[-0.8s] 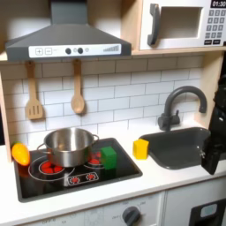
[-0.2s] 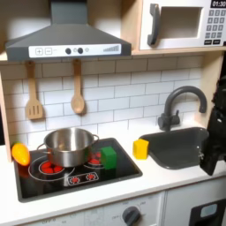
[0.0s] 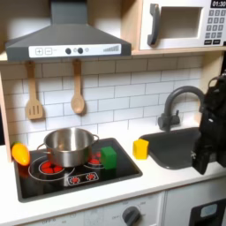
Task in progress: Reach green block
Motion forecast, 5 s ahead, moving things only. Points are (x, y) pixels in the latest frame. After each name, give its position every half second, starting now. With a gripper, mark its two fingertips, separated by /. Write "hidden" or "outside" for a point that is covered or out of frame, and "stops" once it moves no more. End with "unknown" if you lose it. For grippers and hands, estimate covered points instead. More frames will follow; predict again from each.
gripper: (200, 172)/(219, 165) (184, 165)/(204, 160) (165, 158)/(184, 154) (142, 152)/(161, 148) (119, 147)/(138, 144) (105, 146)/(123, 143) (102, 150)/(120, 147) (100, 153)/(118, 150) (102, 152)/(120, 148) (102, 154)/(119, 151) (101, 159)/(118, 155)

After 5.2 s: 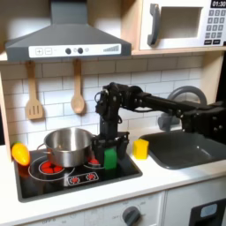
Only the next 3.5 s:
gripper: (100, 161)/(117, 157) (94, 164)/(112, 160) stops

